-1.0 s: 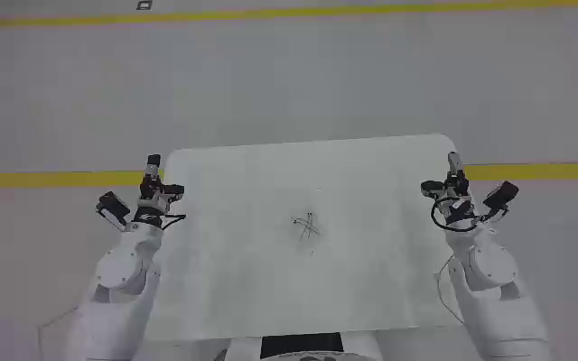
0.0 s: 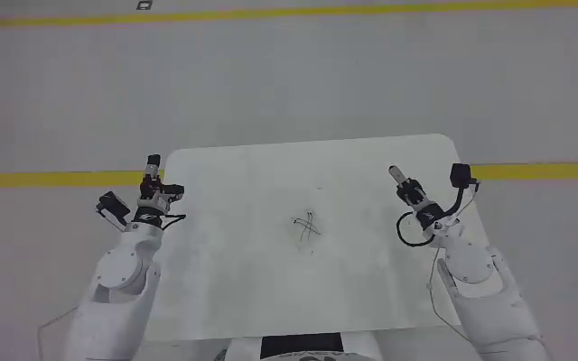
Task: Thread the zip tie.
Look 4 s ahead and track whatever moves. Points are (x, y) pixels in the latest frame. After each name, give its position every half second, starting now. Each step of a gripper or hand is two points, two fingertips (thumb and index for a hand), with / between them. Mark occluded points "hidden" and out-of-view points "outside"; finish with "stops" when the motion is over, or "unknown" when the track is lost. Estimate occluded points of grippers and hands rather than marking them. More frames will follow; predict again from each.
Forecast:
robot's right gripper: (390, 168)/(404, 186) (337, 172)/(369, 178) (329, 178)/(362, 180) (300, 228)/(338, 210) (296, 237)/(335, 209) (286, 238)/(325, 207) (289, 236)/(327, 204) (281, 236)/(321, 209) (278, 232)/(319, 208)

